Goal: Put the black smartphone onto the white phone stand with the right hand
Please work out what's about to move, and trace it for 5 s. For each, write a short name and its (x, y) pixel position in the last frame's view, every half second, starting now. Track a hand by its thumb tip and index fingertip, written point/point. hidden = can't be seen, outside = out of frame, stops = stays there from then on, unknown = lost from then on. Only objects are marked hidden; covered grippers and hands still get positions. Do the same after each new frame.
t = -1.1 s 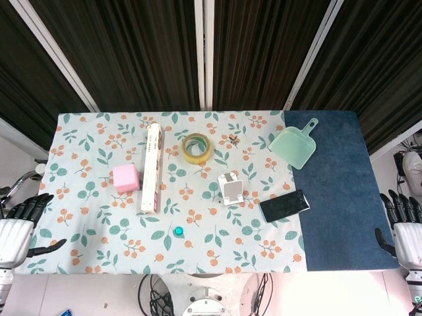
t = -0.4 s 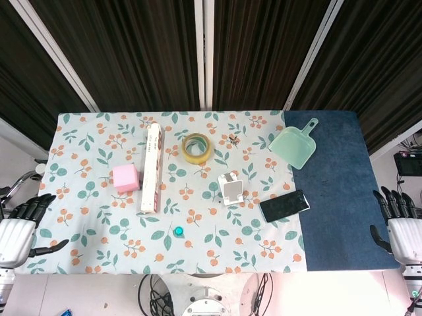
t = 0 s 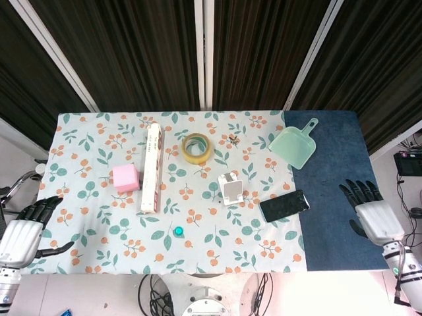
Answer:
black smartphone: (284, 206) (284, 206) (284, 206) (284, 206) (284, 206) (282, 206) (281, 204) (284, 183) (270, 174) (254, 176) (245, 177)
left robot hand: (73, 243)/(63, 198) (69, 242)/(57, 197) (67, 243)/(55, 198) (66, 244)/(54, 200) (65, 244)/(53, 201) (65, 245)/(53, 201) (66, 245)/(53, 201) (64, 245)/(52, 201) (62, 245)/(49, 201) (62, 244)/(48, 201) (58, 244)/(44, 201)
right robot hand: (350, 221)/(340, 186) (318, 214)/(300, 184) (302, 213)/(283, 185) (298, 215)/(280, 189) (296, 216)/(281, 192) (294, 216)/(280, 193) (292, 214)/(279, 191) (300, 191)/(286, 168) (288, 171)/(260, 166) (274, 169)/(239, 167) (260, 170)/(229, 169)

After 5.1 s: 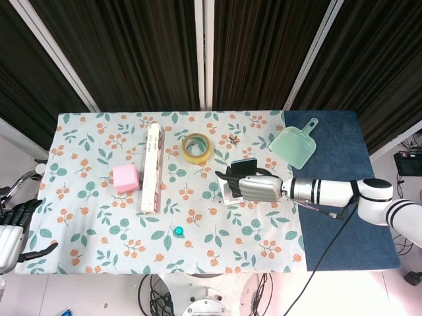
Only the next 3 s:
black smartphone: (244, 178) (237, 179) (234, 184) stops
left robot hand: (57, 244)/(43, 201) (54, 245)/(38, 202) (52, 246)/(36, 203) stops
right robot hand: (258, 170)/(228, 169) (250, 172)/(221, 172) (248, 176)/(218, 176) (248, 178)/(219, 177) (249, 178)/(216, 177) (250, 178)/(212, 176) (252, 176)/(212, 173)

